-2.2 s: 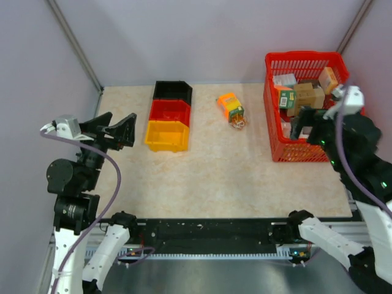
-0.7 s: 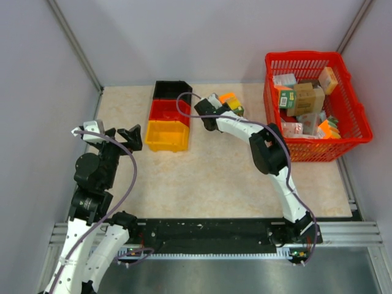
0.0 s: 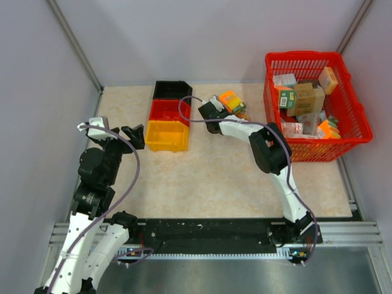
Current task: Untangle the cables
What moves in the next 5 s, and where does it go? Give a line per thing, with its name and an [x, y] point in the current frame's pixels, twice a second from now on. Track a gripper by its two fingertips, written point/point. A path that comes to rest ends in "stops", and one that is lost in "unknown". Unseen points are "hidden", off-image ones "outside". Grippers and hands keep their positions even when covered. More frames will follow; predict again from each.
orange cable: [243, 117] [211, 152] [214, 169] [218, 187] [220, 188] [220, 189] [209, 178] [187, 156] [158, 131] [158, 133] [202, 176]
white cable: [242, 118] [210, 153] [214, 171] [218, 189] [219, 191] [219, 192] [226, 191] [235, 189] hidden hidden [239, 190]
yellow cable: [243, 116] hidden hidden [220, 185] [221, 185] [221, 185] [227, 184] [234, 183] [235, 184] stops
thin red-orange cable: [244, 117] hidden hidden [219, 187] [220, 188] [220, 188] [227, 187] [235, 185] [236, 186] stops
robot's left gripper: [120, 128]/[142, 125] [130, 128]/[150, 127] [172, 142]/[183, 143] [210, 181]/[215, 181] [208, 172]/[218, 174] [211, 184]/[216, 185] [213, 173]/[213, 173] [154, 129]/[154, 129] [119, 109]/[119, 109] [161, 120]/[161, 120] [172, 156]/[172, 156]
robot's right gripper: [236, 122]/[236, 122] [218, 151]/[218, 151] [221, 186]/[222, 186] [223, 186]/[223, 186] [224, 187]/[224, 187] [224, 187]/[224, 187] [232, 186]/[232, 186] [251, 185]/[251, 185] [257, 190]/[259, 190] [229, 184]/[240, 181] [236, 185]/[246, 182]

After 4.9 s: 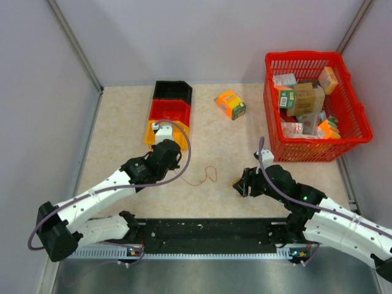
orange cable: [200, 175] [208, 178] [208, 183] [208, 188] [208, 190] [205, 190] [195, 182] [192, 143] [181, 93] [180, 87] [177, 89]
robot's left gripper: [173, 156]/[173, 156] [198, 162]/[198, 162] [209, 175]/[211, 175] [199, 166]/[216, 171] [202, 174]/[217, 182] [207, 182]/[221, 190] [208, 180]/[208, 180] [198, 123]/[198, 123] [179, 78]/[179, 78] [173, 70]/[173, 70] [169, 77]/[170, 75]
robot's right gripper: [234, 184]/[244, 181] [237, 184]/[247, 182] [238, 187]/[248, 185] stops

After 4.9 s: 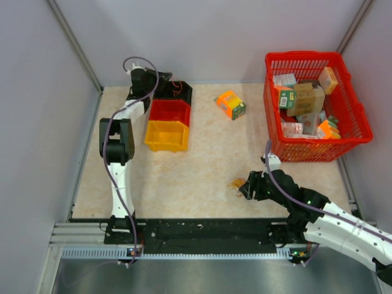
white cable: [239, 190] [239, 190] [239, 190] [224, 189] [225, 182] [226, 182] [221, 173] [184, 133] [184, 122] [192, 121] [153, 104]
yellow cable: [239, 183] [239, 183] [239, 183] [227, 182] [229, 175] [231, 175] [233, 175] [234, 174] [209, 177] [209, 177] [199, 165]
thin red-orange cable: [239, 186] [239, 186] [239, 186] [227, 183] [229, 176] [230, 177] [231, 174] [231, 172] [208, 173] [208, 176] [197, 165]
robot's left gripper: [170, 74]/[170, 74] [164, 91]/[169, 79] [199, 149]/[208, 145] [199, 185]/[210, 185] [213, 187]/[221, 188] [221, 182]/[222, 183] [202, 162]/[202, 162] [174, 127]/[174, 127] [179, 117]/[179, 117] [183, 113]/[183, 113] [142, 91]/[142, 91]
robot's right gripper: [240, 188]/[250, 186] [241, 188]/[251, 187] [244, 188]/[248, 187] [227, 187]/[227, 187] [228, 179]/[228, 179] [228, 179]/[228, 179] [248, 182]/[248, 182] [260, 186]/[260, 186] [232, 187]/[246, 183] [198, 167]/[212, 159] [213, 171]/[227, 169]

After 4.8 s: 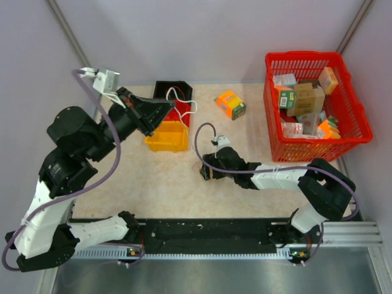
white cable: [183, 108] [107, 98] [145, 84] [176, 95] [193, 110] [196, 120] [202, 132] [216, 147] [223, 142] [222, 137] [248, 127]
yellow cable: [202, 168] [194, 159] [98, 192] [206, 157] [216, 164] [185, 185] [187, 187] [197, 186] [221, 184] [211, 183] [229, 167]
thin red-orange cable: [200, 167] [193, 162] [94, 192] [203, 158] [213, 163] [182, 182] [183, 185] [192, 184] [216, 184] [209, 184] [226, 167]
robot's left gripper: [173, 101]/[173, 101] [96, 87]/[96, 87] [138, 80]/[138, 80] [166, 90]/[166, 90] [188, 102]/[188, 102] [188, 119]/[188, 119] [193, 120]/[193, 120] [185, 127]/[201, 131] [196, 161]/[211, 165] [214, 171]/[221, 172] [210, 180]/[213, 180]
robot's right gripper: [201, 171]/[214, 167] [241, 171]/[241, 171] [214, 183]/[227, 175] [191, 170]/[200, 155] [212, 146]/[226, 141] [214, 137]/[229, 124] [191, 172]/[195, 155] [203, 149]/[203, 149] [212, 133]/[213, 133] [214, 125]/[214, 125] [239, 95]/[239, 95]

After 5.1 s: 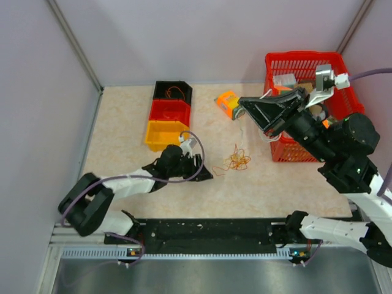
white cable: [257, 124] [234, 126] [234, 120] [236, 123] [236, 131] [229, 145] [221, 149] [221, 156] [220, 151] [218, 145] [183, 119]
yellow cable: [237, 161] [218, 164] [218, 162] [214, 170] [208, 180] [205, 180] stops
thin red-orange cable: [233, 161] [217, 164] [220, 160] [215, 167] [207, 176] [202, 178] stops
robot's left gripper: [206, 176]/[213, 176] [206, 162]/[218, 172] [216, 164]/[216, 164] [201, 182]/[201, 182] [196, 173]/[207, 178] [195, 150]/[206, 166] [214, 149]/[220, 169] [220, 148]/[225, 163] [224, 150]/[227, 162] [227, 152]/[227, 154] [192, 129]/[192, 129]
robot's right gripper: [238, 98]/[238, 98] [227, 110]/[227, 110] [226, 108]/[226, 108] [266, 80]/[266, 80] [229, 118]/[229, 118] [217, 141]/[217, 141] [213, 149]/[213, 149] [211, 148]/[211, 148] [210, 150]/[210, 150] [209, 152]/[210, 151] [233, 175]/[247, 169]

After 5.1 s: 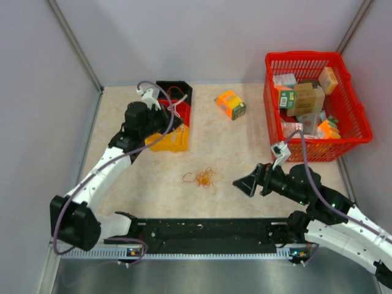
white cable: [177, 115] [171, 108] [168, 94] [168, 113] [171, 117] stops
yellow cable: [205, 179] [205, 179] [205, 179] [205, 179] [205, 179] [205, 179] [205, 179] [203, 174] [201, 165] [205, 166] [208, 165]
thin red-orange cable: [200, 178] [200, 178] [200, 178] [200, 178] [200, 178] [200, 178] [200, 178] [199, 172] [198, 164] stops
robot's left gripper: [183, 121]/[183, 121] [171, 96]/[171, 96] [170, 84]/[170, 84] [173, 113]/[173, 113] [167, 118]/[176, 106] [167, 123]/[178, 116] [184, 175]/[196, 174] [198, 176]/[198, 176] [204, 137]/[204, 137] [209, 149]/[209, 149] [213, 155]/[213, 155]
robot's right gripper: [233, 182]/[247, 177] [237, 185]/[250, 181] [236, 185]/[249, 182] [236, 185]/[249, 182] [234, 186]/[247, 183] [228, 188]/[241, 185] [213, 192]/[225, 191] [216, 187]/[227, 186] [215, 186]/[229, 185] [219, 166]/[230, 161] [215, 160]/[224, 157]

